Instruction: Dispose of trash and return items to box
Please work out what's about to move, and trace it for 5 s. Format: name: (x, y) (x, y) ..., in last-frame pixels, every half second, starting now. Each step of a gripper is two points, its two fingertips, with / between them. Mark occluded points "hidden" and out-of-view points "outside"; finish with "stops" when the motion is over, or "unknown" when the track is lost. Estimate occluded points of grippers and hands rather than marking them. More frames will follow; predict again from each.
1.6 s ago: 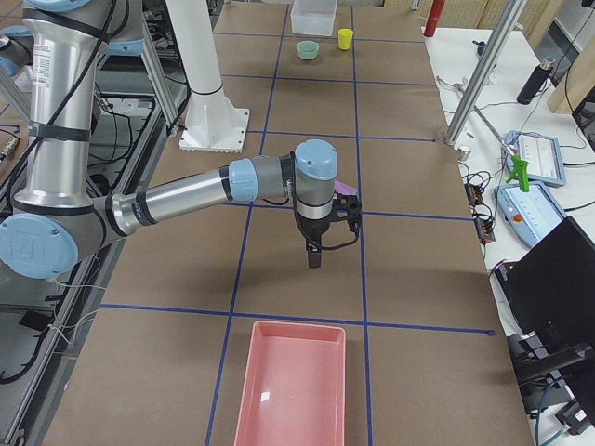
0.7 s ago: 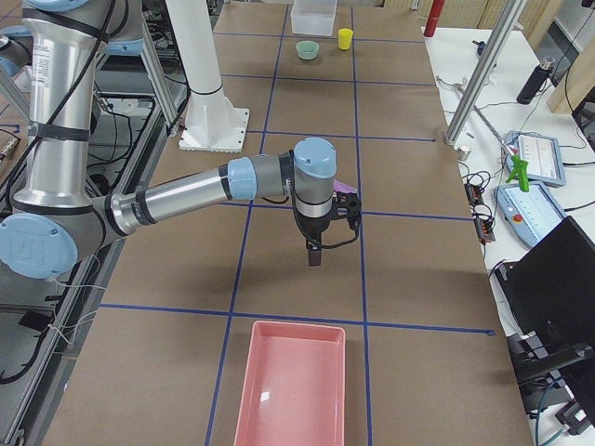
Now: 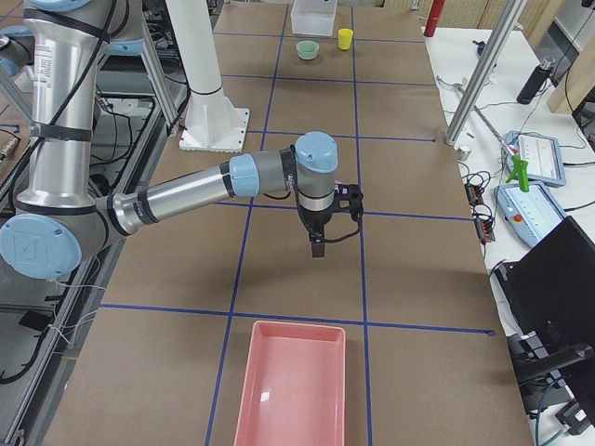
purple cloth: (326, 191) (326, 191) (326, 191) (326, 191) (327, 191) (327, 191) (324, 206) (318, 233) (313, 258) (310, 269) (306, 288)
robot's left gripper: outside/(324, 5) outside/(325, 6) outside/(325, 6) outside/(325, 6) outside/(325, 6) outside/(325, 6) (327, 1)/(326, 9) (324, 17)/(324, 26) (321, 29)/(320, 37) (313, 41)/(311, 49) (309, 45)/(307, 53)
robot's right gripper: (314, 227)/(317, 256) (319, 210)/(322, 237) (326, 189)/(327, 214) (327, 169)/(326, 190) (325, 168)/(324, 187) (326, 178)/(325, 188) (337, 177)/(337, 178) (332, 203)/(332, 204) (320, 243)/(320, 244) (317, 254)/(317, 255) (316, 263)/(316, 264)

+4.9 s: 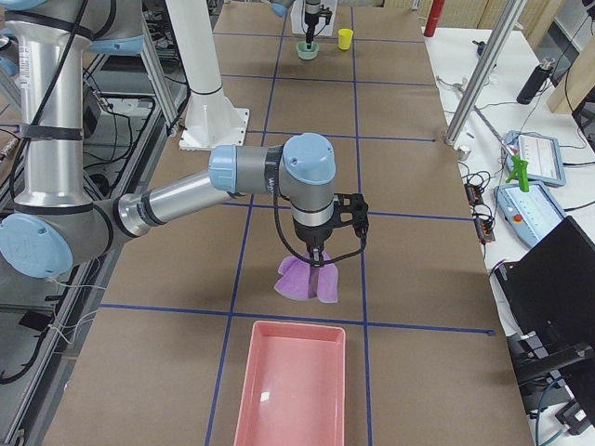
purple cloth: (308, 278) (299, 326) (291, 373) (292, 387) (296, 393) stops
light green bowl: (308, 49) (309, 46) (310, 43) (315, 29) (321, 12) hidden hidden (315, 4) (315, 9) stops
robot's left gripper: (309, 45)/(307, 53) (307, 50)/(307, 51) (308, 46)/(308, 46) (317, 30)/(317, 30) (321, 13)/(321, 14) (321, 0)/(321, 1) (319, 1)/(319, 2) (315, 4)/(314, 5) outside outside/(340, 0) (345, 11)/(344, 18)
robot's right gripper: (316, 260)/(316, 261) (311, 299)/(311, 301) (301, 355)/(301, 357) (296, 371)/(297, 380) (319, 325)/(322, 361) (332, 275)/(335, 309) (336, 244)/(338, 276) (336, 231)/(336, 261) (335, 227)/(336, 257) (333, 221)/(335, 250) (332, 220)/(334, 248)

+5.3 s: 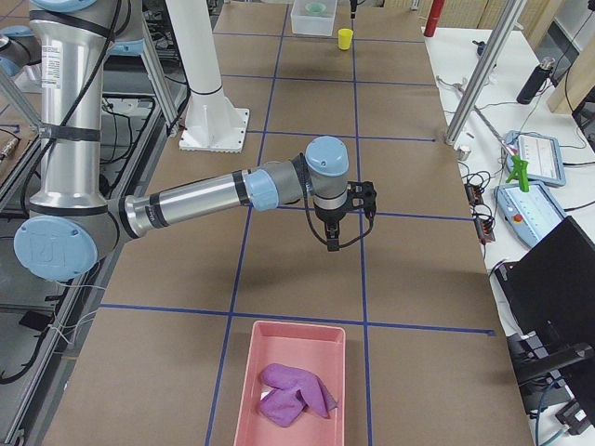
yellow cup: (345, 39) (345, 39) (345, 39) (344, 37) (340, 28) (336, 20) (331, 9) (326, 3) (321, 6) (319, 9) (318, 12)
robot's left gripper: (350, 16)/(350, 23) (348, 27)/(347, 34) (346, 29)/(345, 37) (345, 35)/(345, 39) (344, 39)/(344, 39) (336, 25)/(336, 25) (329, 6)/(329, 6) outside (318, 3)/(318, 3) (317, 13)/(317, 13) (317, 15)/(317, 16)

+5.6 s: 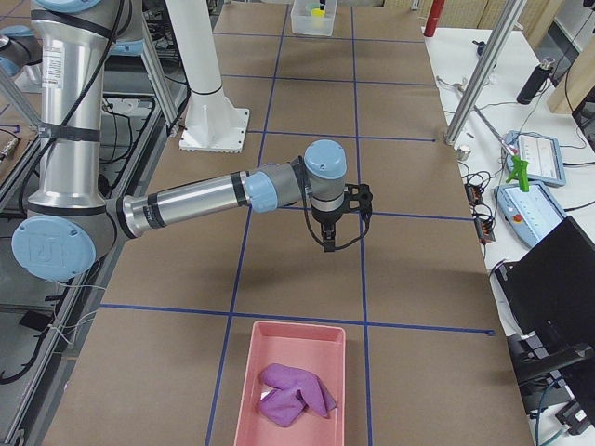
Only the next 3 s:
robot's left gripper: (321, 10)/(320, 15) outside/(323, 5) outside stops
robot's right gripper: (327, 220)/(329, 249) (328, 219)/(330, 248) (329, 222)/(332, 250) (325, 231)/(328, 259) (321, 235)/(322, 264) (317, 237)/(318, 265) (313, 238)/(314, 267)

